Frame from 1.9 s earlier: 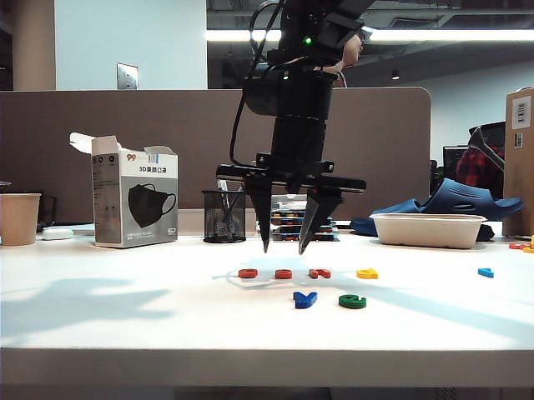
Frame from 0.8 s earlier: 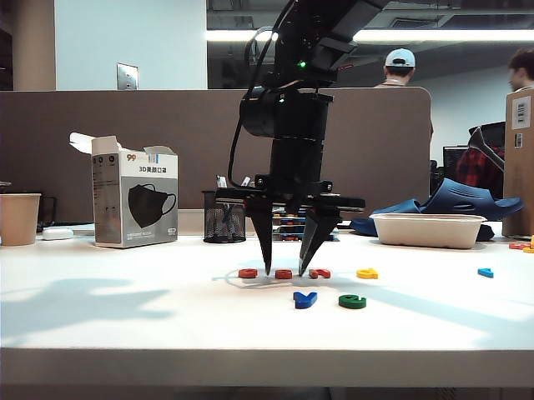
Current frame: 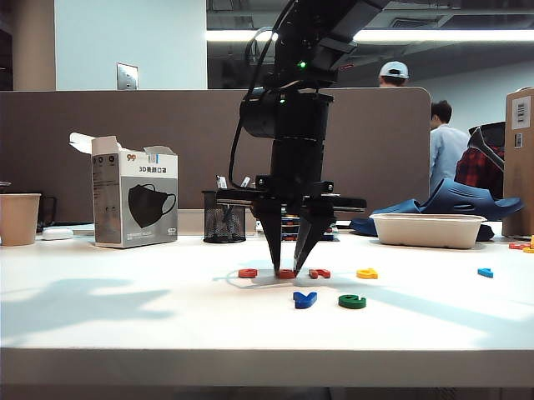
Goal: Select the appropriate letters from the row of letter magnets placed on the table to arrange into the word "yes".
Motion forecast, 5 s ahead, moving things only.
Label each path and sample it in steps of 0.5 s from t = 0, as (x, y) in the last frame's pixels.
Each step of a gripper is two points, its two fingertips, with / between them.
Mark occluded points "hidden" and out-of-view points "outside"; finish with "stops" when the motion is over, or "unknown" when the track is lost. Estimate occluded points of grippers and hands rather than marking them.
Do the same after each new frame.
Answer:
red letter s magnet: (286, 274) (284, 273) (288, 274) (286, 249) (296, 237) (307, 209) (326, 188) (329, 184) (338, 180) (342, 175) (346, 151)
robot's right gripper: (277, 271)/(291, 271) (274, 270)/(289, 270) (278, 272)/(294, 272) (277, 249)/(292, 250) (285, 235)/(300, 235) (297, 212)/(313, 213) (313, 182)/(329, 183) (317, 181)/(333, 181) (323, 156)/(339, 156) (328, 171)/(344, 170) (334, 147)/(350, 148)

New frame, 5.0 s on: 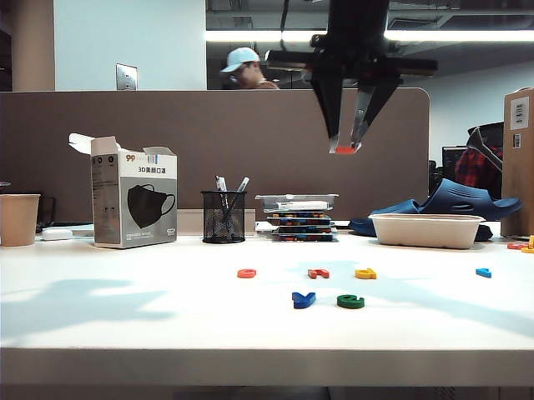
red letter s magnet: (345, 150) (373, 189) (392, 255) (401, 286) (405, 297) (406, 299) (408, 303) (402, 303) stops
robot's right gripper: (334, 149)/(350, 149) (360, 186)/(377, 186) (376, 251)/(395, 251) (388, 284)/(408, 284) (392, 295)/(412, 295) (392, 295)/(412, 295) (396, 302)/(418, 302) (388, 301)/(424, 302) (385, 301)/(428, 302) (378, 282)/(420, 283) (348, 261)/(387, 268)

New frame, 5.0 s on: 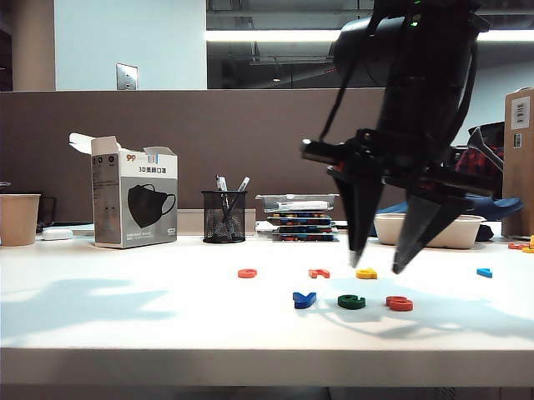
robot's right gripper: (355, 262)/(394, 268) (349, 260)/(366, 264) (351, 245)/(351, 245) (369, 184)/(369, 184) (434, 113)/(434, 113) (513, 46)/(513, 46) outside outside outside outside outside

